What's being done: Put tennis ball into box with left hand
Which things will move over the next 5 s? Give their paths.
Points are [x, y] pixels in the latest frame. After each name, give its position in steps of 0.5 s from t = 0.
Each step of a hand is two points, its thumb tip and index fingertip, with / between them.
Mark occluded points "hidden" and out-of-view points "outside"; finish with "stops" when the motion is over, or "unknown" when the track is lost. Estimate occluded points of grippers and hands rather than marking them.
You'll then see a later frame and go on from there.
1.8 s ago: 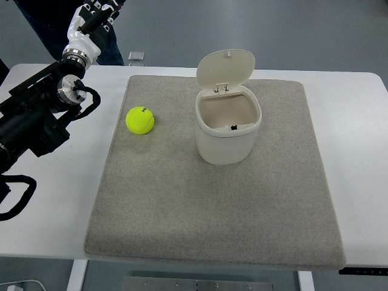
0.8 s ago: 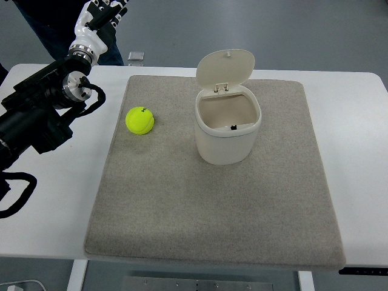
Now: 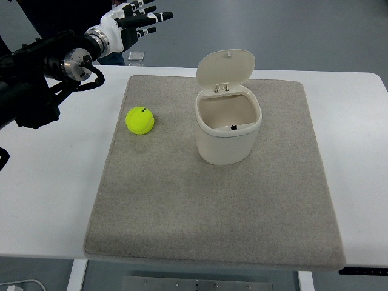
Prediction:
left robot hand: [173, 15]/[155, 0] [179, 45]/[163, 30] [169, 52]/[157, 31] [156, 72]/[148, 47] [149, 93]/[145, 65] [150, 103]/[148, 74] [151, 110]/[151, 80] [151, 120]/[152, 90] [145, 124]/[147, 94] stops

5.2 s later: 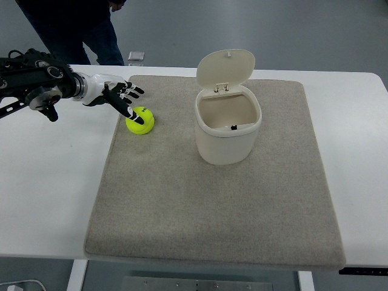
yellow tennis ball: [140, 121] [140, 121] [140, 121] [140, 121] [140, 121] [140, 121] [140, 121] [140, 121] [138, 124] [137, 128] [144, 111]
left robot hand: [144, 123]/[144, 92] [155, 127]/[155, 96] [150, 132]/[151, 102] [145, 135]/[147, 104] [142, 133]/[145, 101] [145, 133]/[148, 100] [146, 133]/[149, 100] [148, 132]/[152, 106] [150, 132]/[153, 117] [151, 134]/[153, 123] [159, 115]/[160, 104]

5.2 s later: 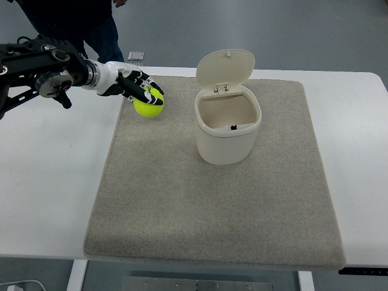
yellow tennis ball: [149, 102] [162, 65] [175, 28] [192, 9] [212, 1] [236, 13] [251, 42] [246, 82] [239, 97] [231, 100] [225, 102]
left robot hand: [163, 104]/[164, 94] [176, 62]/[176, 55] [189, 21]/[189, 15] [206, 3]/[207, 0] [226, 1]/[229, 0] [251, 12]/[258, 2] [266, 42]/[276, 27] [260, 87]/[271, 73] [252, 104]/[262, 91] [244, 107]/[253, 94] [239, 109]/[247, 96]

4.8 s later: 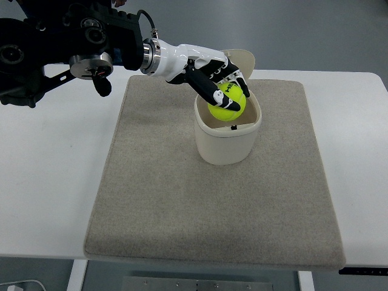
yellow tennis ball: [227, 102] [224, 101] [222, 97] [223, 94] [222, 97] [217, 108] [212, 120] stops
left robot hand: [240, 109]/[249, 96] [237, 109]/[246, 96] [235, 104]/[243, 92] [237, 101]/[245, 89] [240, 100]/[247, 88] [244, 102]/[251, 91] [248, 104]/[256, 94] [258, 60]/[271, 53] outside outside outside

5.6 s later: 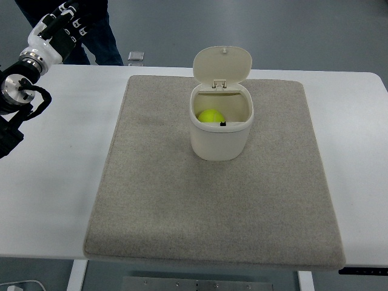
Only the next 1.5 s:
left robot hand: [79, 5]/[65, 2] [73, 27]/[64, 23] [138, 36]/[131, 29] [129, 27]/[112, 21]

